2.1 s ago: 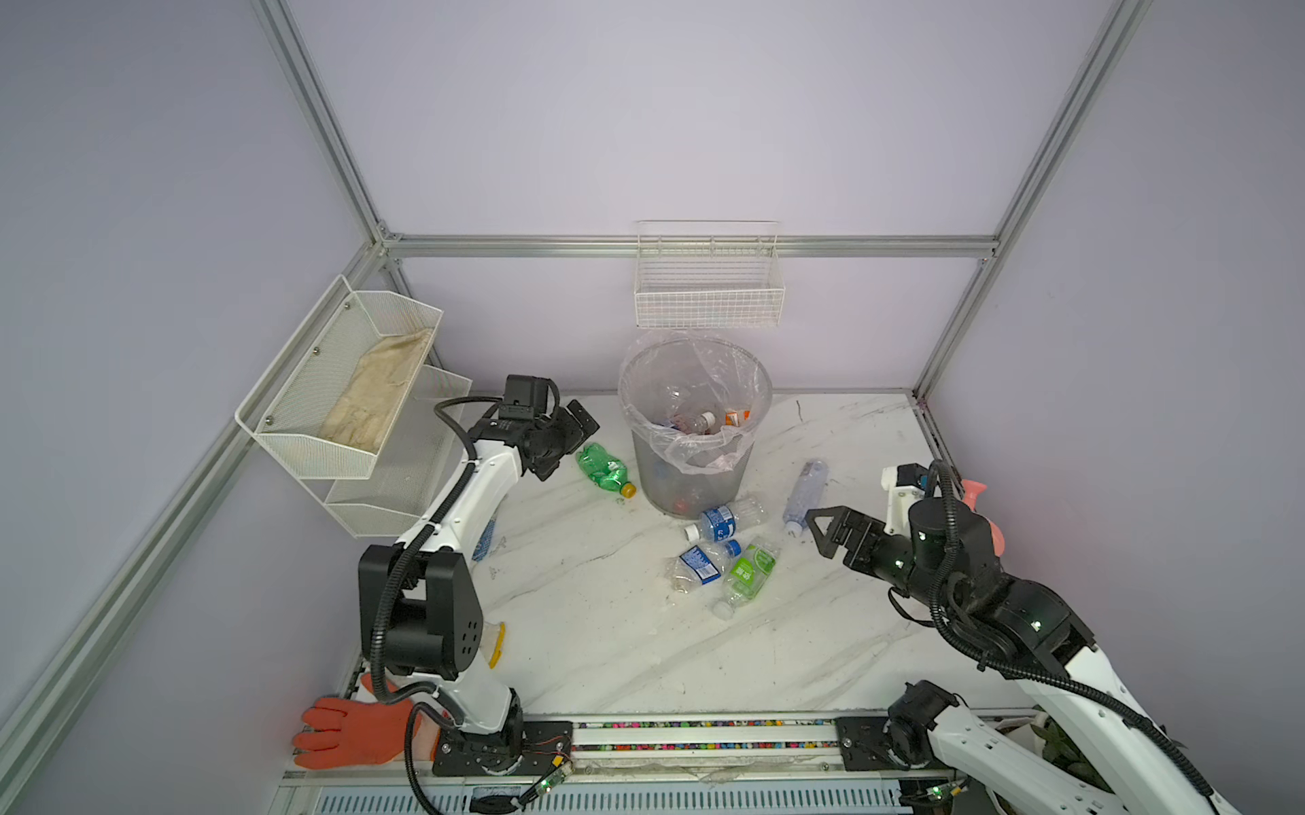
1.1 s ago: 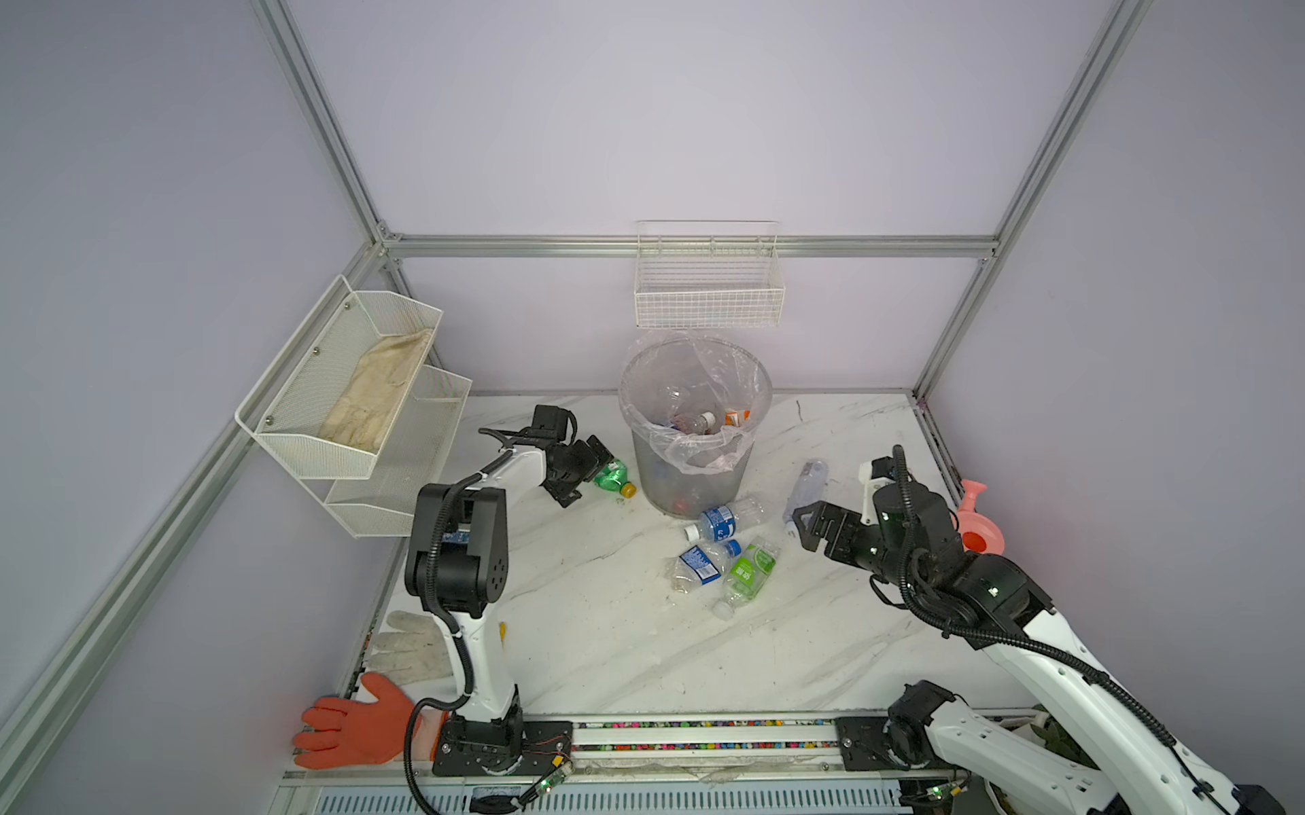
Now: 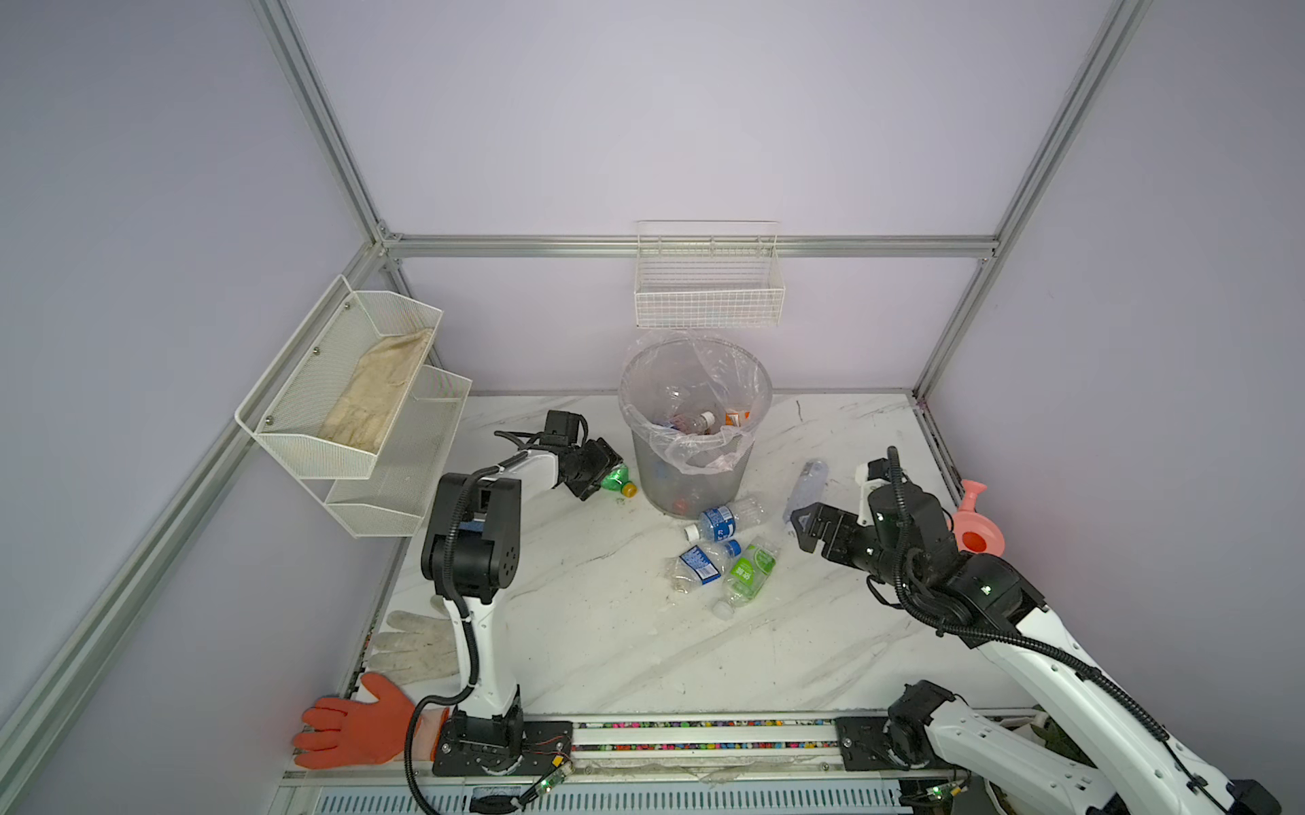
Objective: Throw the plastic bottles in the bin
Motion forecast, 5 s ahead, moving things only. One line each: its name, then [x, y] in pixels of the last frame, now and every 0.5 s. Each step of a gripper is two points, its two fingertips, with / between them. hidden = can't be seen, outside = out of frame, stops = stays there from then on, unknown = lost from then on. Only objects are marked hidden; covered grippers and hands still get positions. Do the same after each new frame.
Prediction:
green bottle with yellow cap: [606, 473] [619, 463] [616, 478] [603, 521] [614, 546] [618, 544] [619, 544] [622, 543] [631, 538] stops
robot's left gripper: [600, 484]/[621, 459] [608, 472]/[610, 470] [602, 482]/[603, 481] [575, 526]/[586, 516] [581, 543]/[617, 521] [589, 555]/[630, 539] [588, 561]/[634, 544] [566, 567]/[610, 546] [601, 570]/[646, 555] [596, 571]/[645, 564] [603, 541]/[652, 548]

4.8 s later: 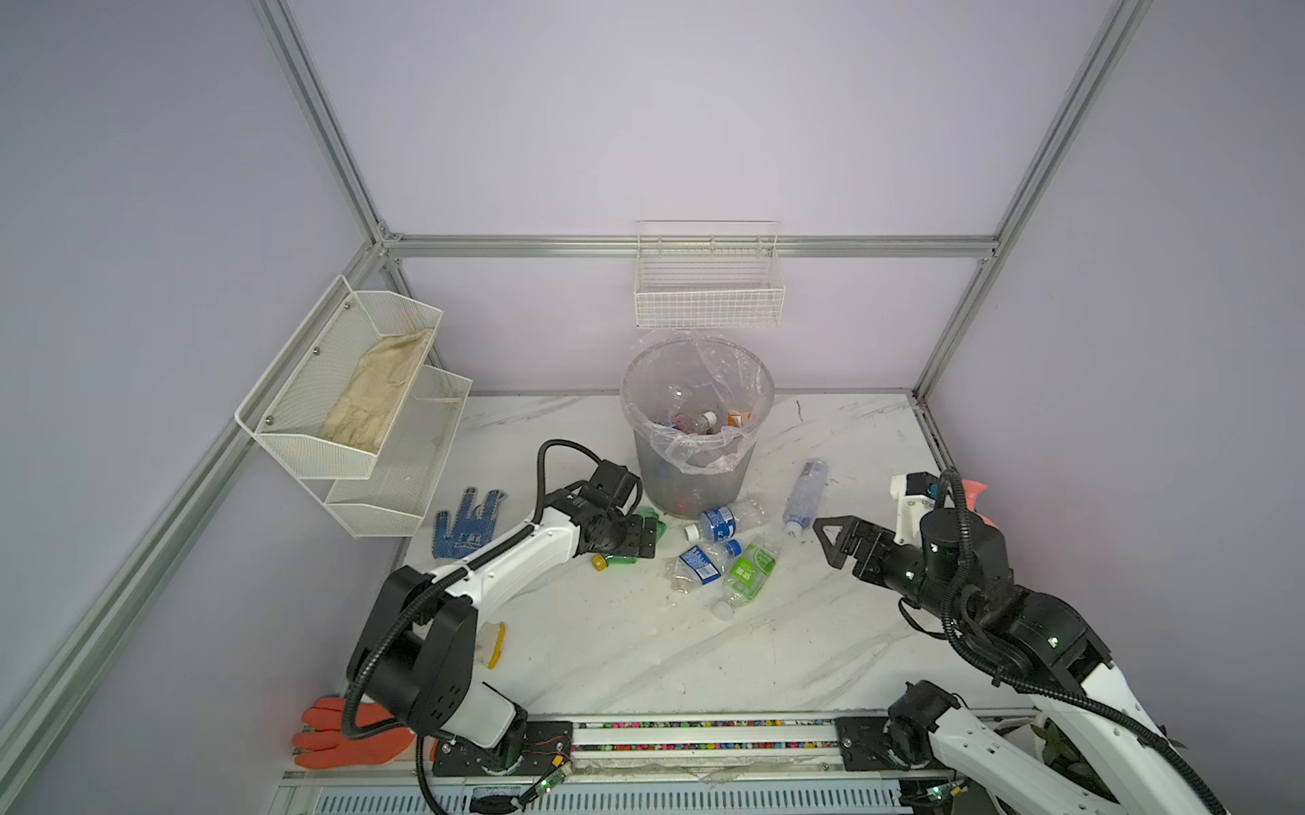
green bottle with yellow cap: [634, 536] [632, 539] [635, 535] [635, 534] [623, 516] [603, 476] [587, 432] [585, 402] [584, 373] [604, 360] [630, 352]
robot's left gripper: [602, 539]/[651, 542] [608, 535]/[654, 546] [611, 545]/[647, 553] [615, 545]/[641, 551] [608, 526]/[636, 531] [592, 502]/[623, 506] [562, 424]/[597, 430] [576, 399]/[610, 406] [589, 368]/[622, 376] [611, 363]/[642, 369] [637, 356]/[668, 363]

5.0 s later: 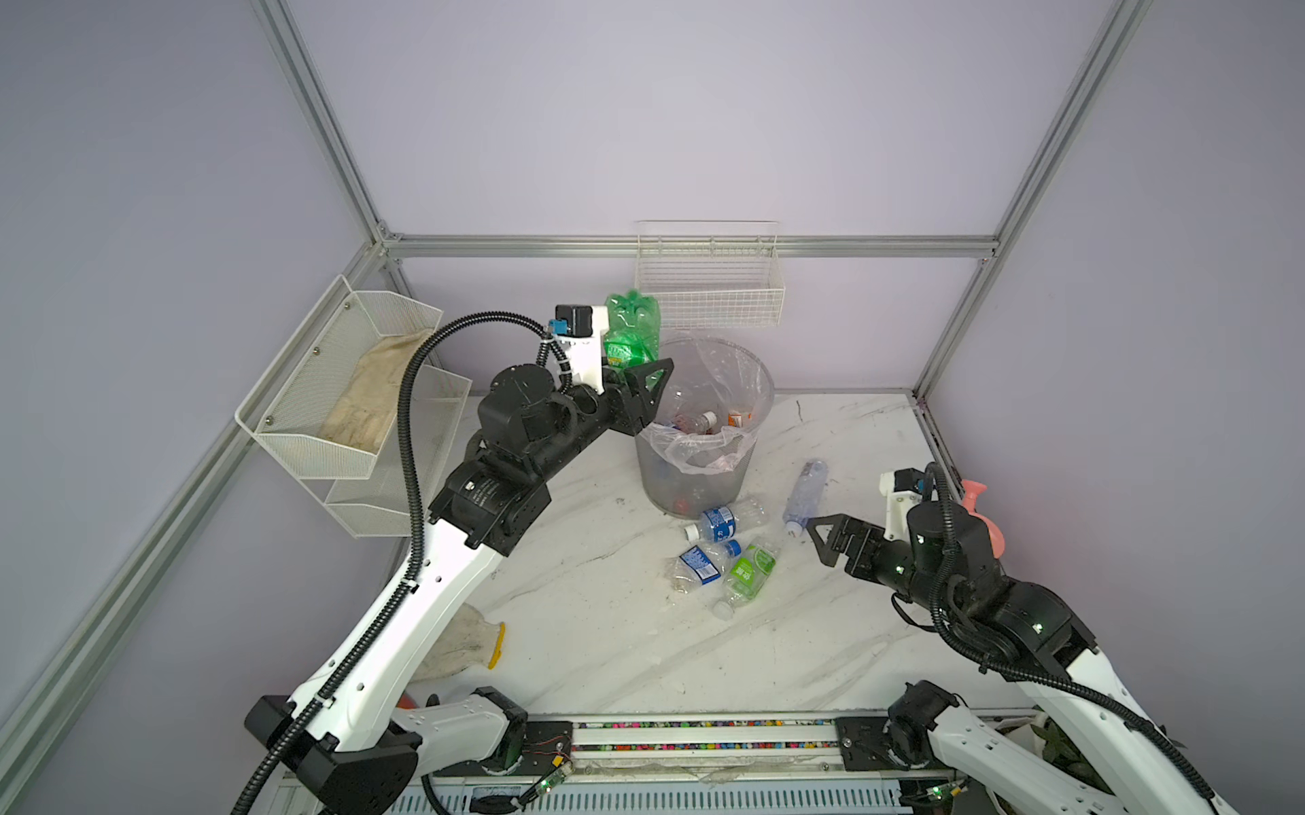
green bottle with yellow cap: [630, 352] [657, 334] [701, 332] hidden hidden hidden hidden hidden hidden hidden hidden
robot's left gripper: [637, 356]/[668, 363] [659, 336]/[692, 344] [679, 347]/[736, 353] [632, 338]/[699, 346] [595, 433]/[656, 445] [563, 506]/[622, 518] [523, 558]/[581, 565] [499, 565]/[559, 566] [488, 565]/[549, 564] stops
robot's right gripper: [809, 523]/[855, 537] [813, 524]/[858, 537] [820, 523]/[865, 538] [824, 527]/[869, 542] [816, 525]/[863, 543] [799, 523]/[843, 545] [774, 526]/[817, 553] [758, 537]/[802, 565] [733, 552]/[777, 578] [736, 556]/[768, 577] [745, 560]/[768, 575]

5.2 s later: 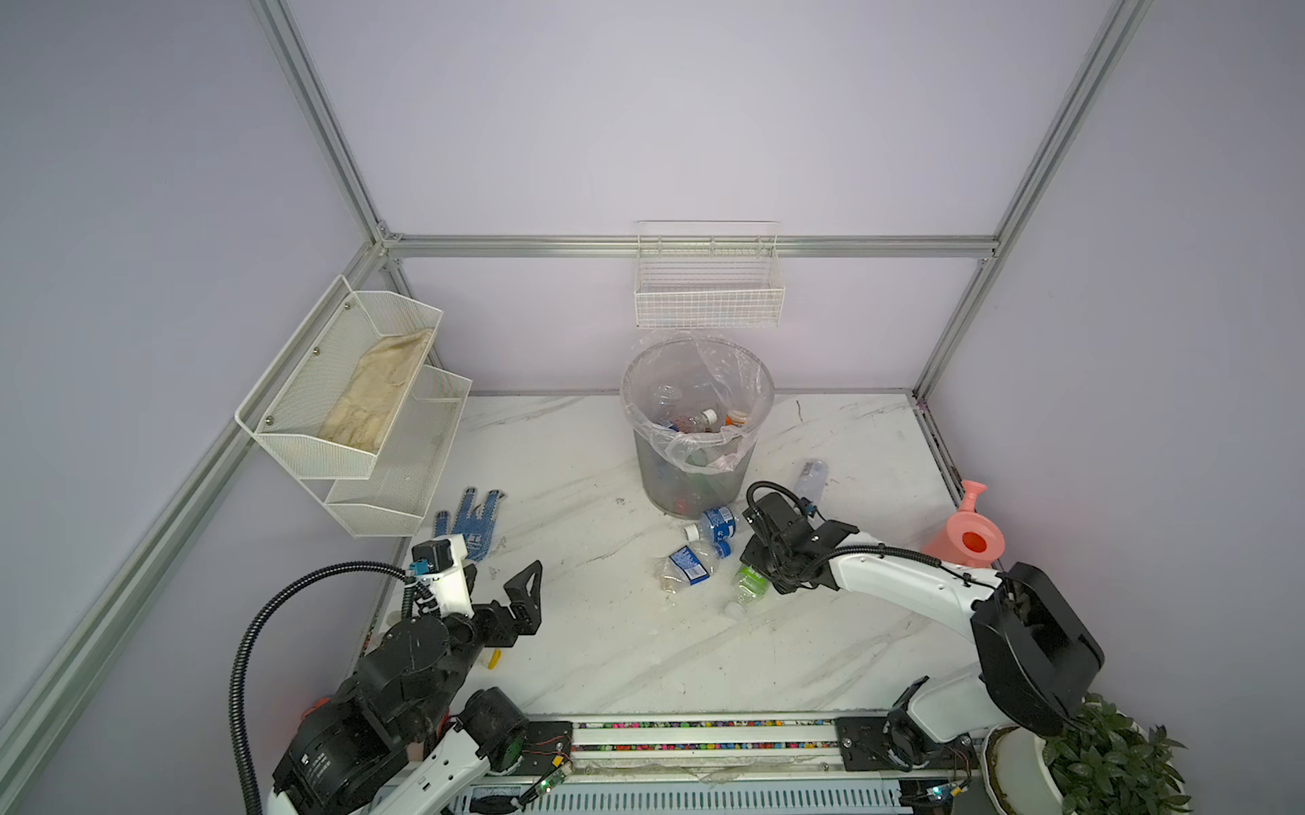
clear bottle with lime label: [757, 575] [761, 543] [779, 460] [791, 389] [789, 372] [889, 339] [816, 308] [735, 367] [712, 416] stops
robot's left gripper: [480, 566]/[541, 564] [480, 566]/[541, 564] [481, 566]/[542, 564] [496, 567]/[555, 575] [525, 567]/[576, 595] [528, 572]/[575, 609] [529, 571]/[576, 608] [530, 571]/[577, 607] [528, 569]/[576, 603] [536, 565]/[585, 595] [564, 563]/[615, 584]
robot's right gripper: [749, 551]/[771, 567] [750, 519]/[772, 533] [773, 428]/[796, 439] [783, 344]/[806, 351] [764, 346]/[783, 346] [871, 301]/[884, 296] [814, 256]/[842, 259] [694, 349]/[752, 345] [751, 320]/[815, 322] [760, 379]/[823, 378] [832, 446]/[896, 446]

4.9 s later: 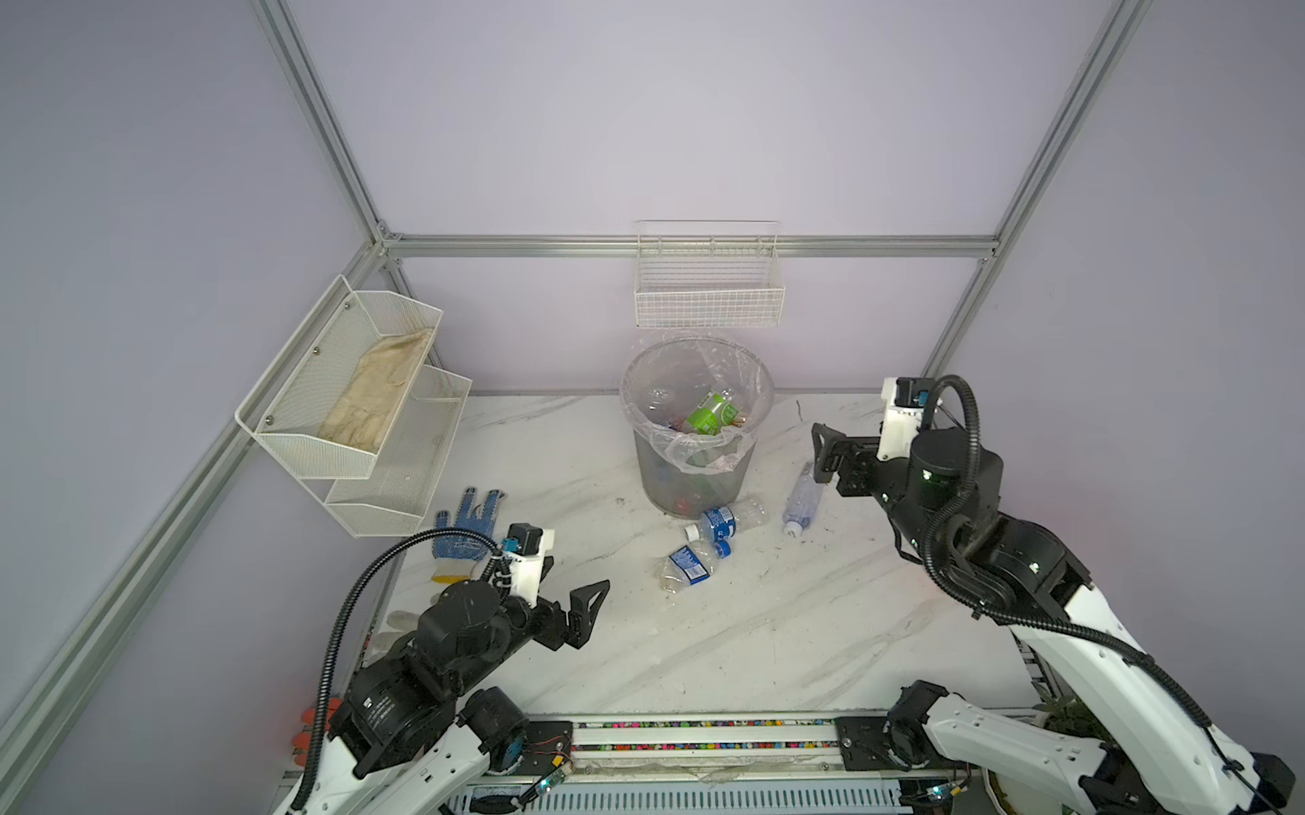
clear bottle with blue cap and label: [691, 564] [691, 564] [691, 564] [691, 564] [693, 565] [695, 566] [706, 573] [725, 572] [722, 510] [680, 400] [642, 255]
robot's left gripper: [557, 561]/[609, 584] [586, 560]/[636, 580] [620, 562]/[668, 579] [644, 549]/[690, 568] [657, 557]/[700, 578] [666, 573]/[699, 591] [672, 576]/[703, 596] [688, 580]/[718, 608] [695, 519]/[732, 552] [640, 408]/[690, 449] [579, 243]/[654, 280]
robot's right gripper: [815, 427]/[880, 427] [870, 483]/[932, 484] [864, 505]/[922, 504] stops

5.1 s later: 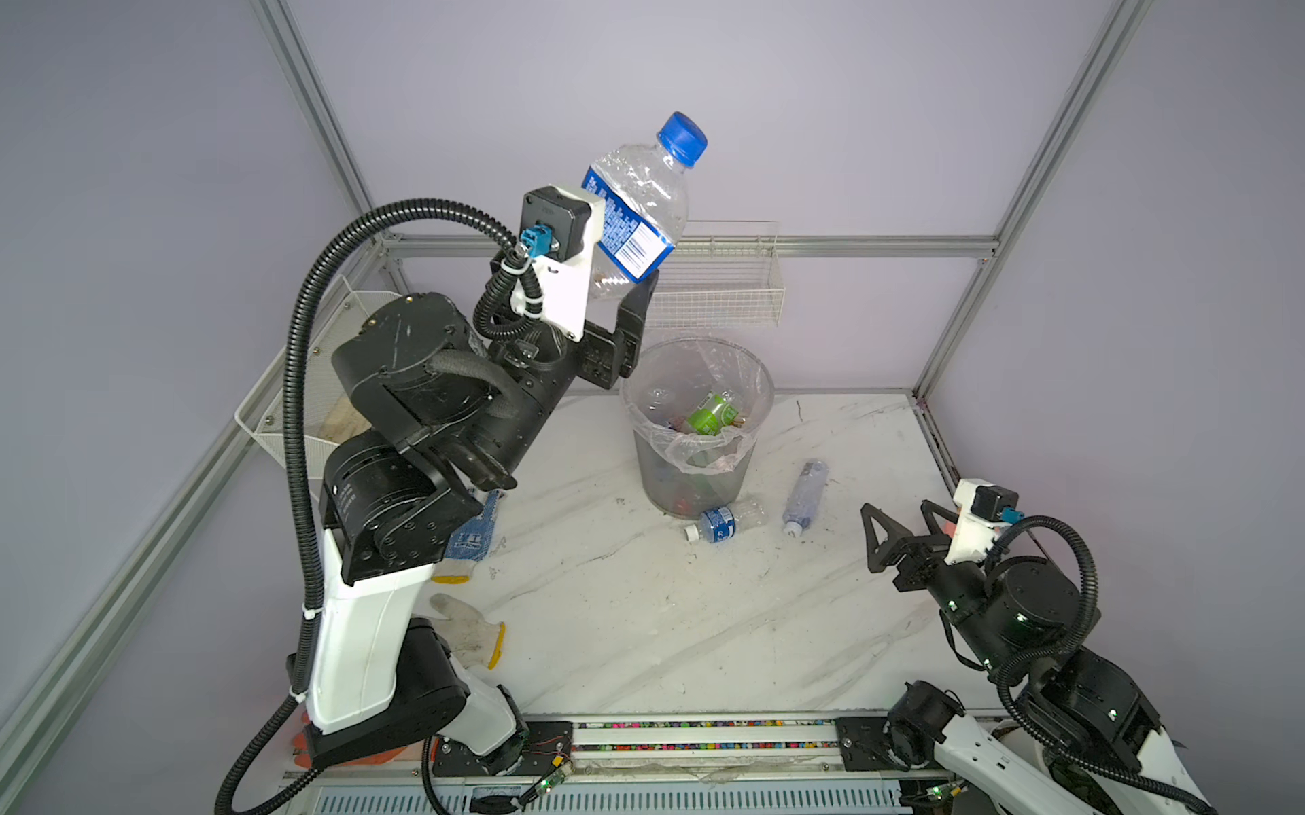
clear bottle with blue cap and label: [632, 216] [606, 226] [624, 236] [648, 278] [671, 407] stops
robot's left gripper: [576, 235]/[651, 272] [561, 249]/[627, 274] [587, 262]/[644, 282] [627, 285]/[677, 304] [640, 358]/[698, 373] [628, 344]/[689, 359] [619, 374]/[679, 391] [604, 409]/[663, 429] [576, 471]/[632, 496] [546, 535]/[601, 561] [538, 555]/[591, 578]
robot's right gripper: [861, 507]/[918, 503] [887, 567]/[926, 524] [852, 568]/[889, 521] [856, 562]/[894, 518] [858, 556]/[899, 516] [863, 547]/[905, 513] [843, 534]/[889, 506] [844, 527]/[891, 504] [826, 479]/[884, 476] [807, 447]/[868, 452] [798, 435]/[858, 445]

